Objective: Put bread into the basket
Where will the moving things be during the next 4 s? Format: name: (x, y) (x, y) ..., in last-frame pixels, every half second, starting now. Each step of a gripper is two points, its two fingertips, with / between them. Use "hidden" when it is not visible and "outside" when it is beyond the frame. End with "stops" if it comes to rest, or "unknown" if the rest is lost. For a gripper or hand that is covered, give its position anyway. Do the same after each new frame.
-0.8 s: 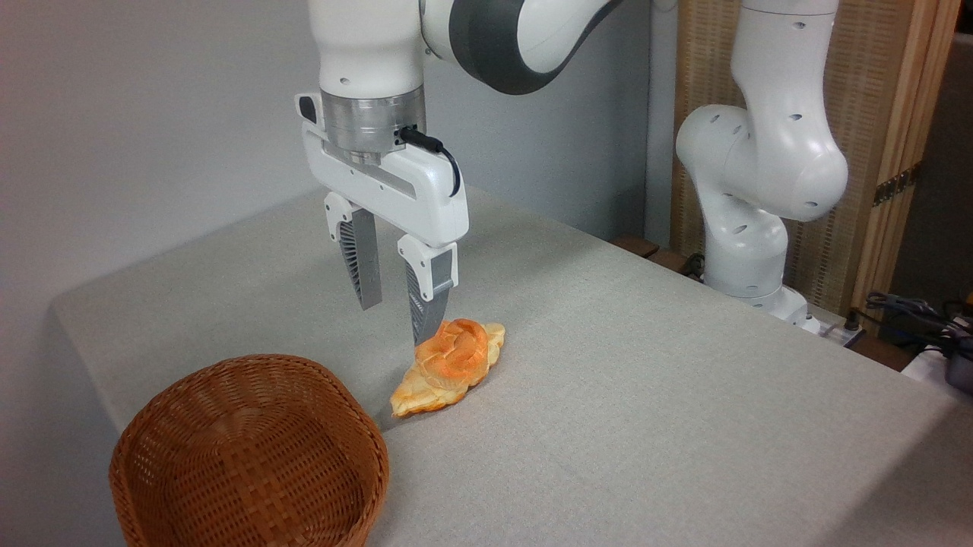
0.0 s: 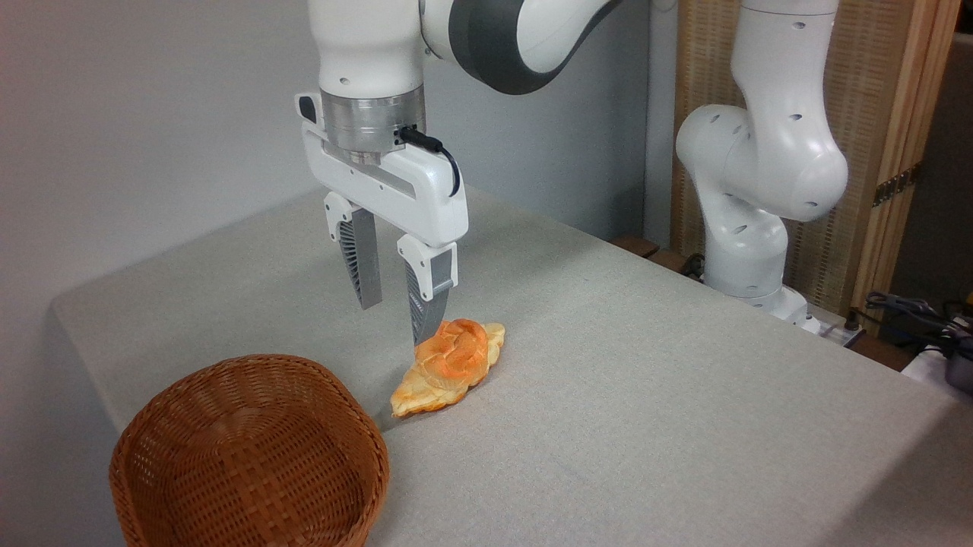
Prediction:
round orange bread roll: (452, 352) (452, 352) (452, 352) (451, 353) (445, 352) (433, 345) (407, 330) (304, 356) (199, 494)
robot gripper: (371, 307)/(424, 345) (379, 308)/(431, 344) (388, 308)/(438, 343) (421, 332)/(469, 368) (426, 342)/(470, 376) (416, 339)/(450, 367) (391, 325)/(417, 348) (290, 348)/(315, 375) (263, 369)/(298, 410)

